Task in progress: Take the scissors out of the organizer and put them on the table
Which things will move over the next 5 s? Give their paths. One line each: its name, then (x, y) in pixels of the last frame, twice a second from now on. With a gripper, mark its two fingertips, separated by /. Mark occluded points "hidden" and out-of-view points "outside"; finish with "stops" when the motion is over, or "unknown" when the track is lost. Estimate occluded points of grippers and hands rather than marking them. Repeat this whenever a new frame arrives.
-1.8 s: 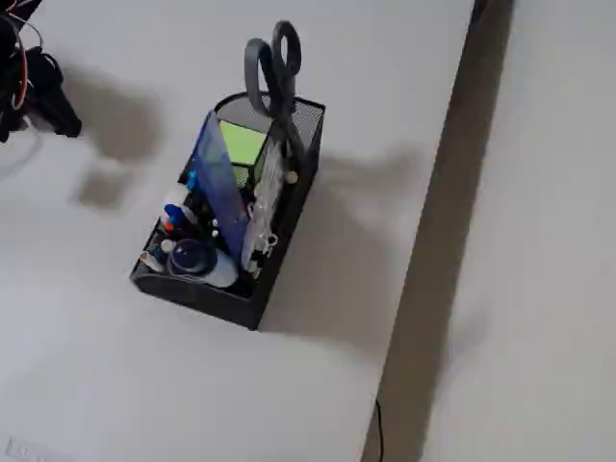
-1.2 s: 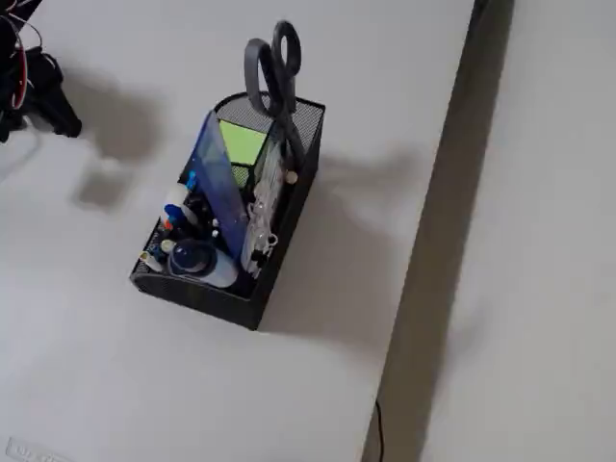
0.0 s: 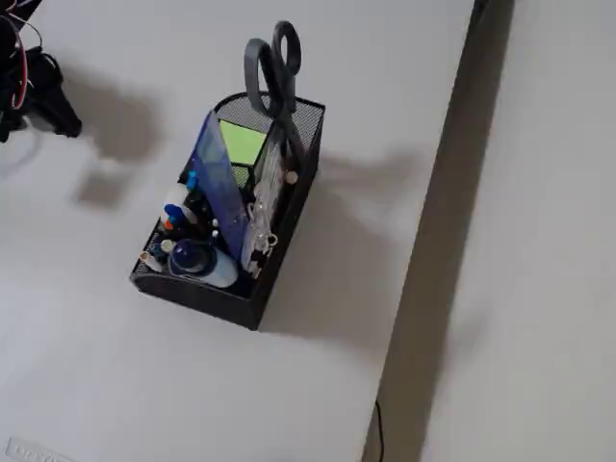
gray-handled scissors: (280, 95) (280, 95) (280, 95) (280, 95) (280, 95) (280, 95) (280, 96) (280, 97) (241, 72) (177, 30) (127, 50)
black robot gripper: (73, 135)/(79, 127) (78, 132)/(84, 123) (94, 118)/(101, 108) (133, 88)/(144, 65) (197, 48)/(211, 5) (230, 62)/(246, 18) (254, 70)/(268, 36) (273, 75)/(281, 58) outside outside outside

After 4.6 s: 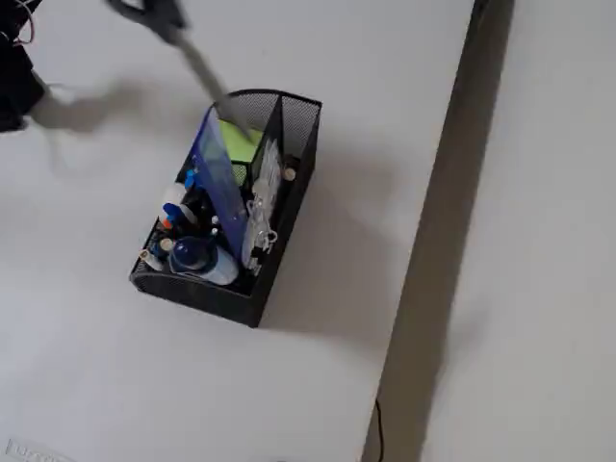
gray-handled scissors: (164, 21) (118, 57) (73, 94) (52, 124) (67, 146) (82, 167) (79, 190) (50, 214) stops
black robot gripper: outside outside outside (39, 75)/(57, 63) (50, 94)/(78, 67) (61, 114)/(100, 70) (62, 129)/(108, 80) (50, 139)/(96, 101) (85, 98)/(97, 84) (93, 102)/(98, 92) (94, 116)/(100, 107)

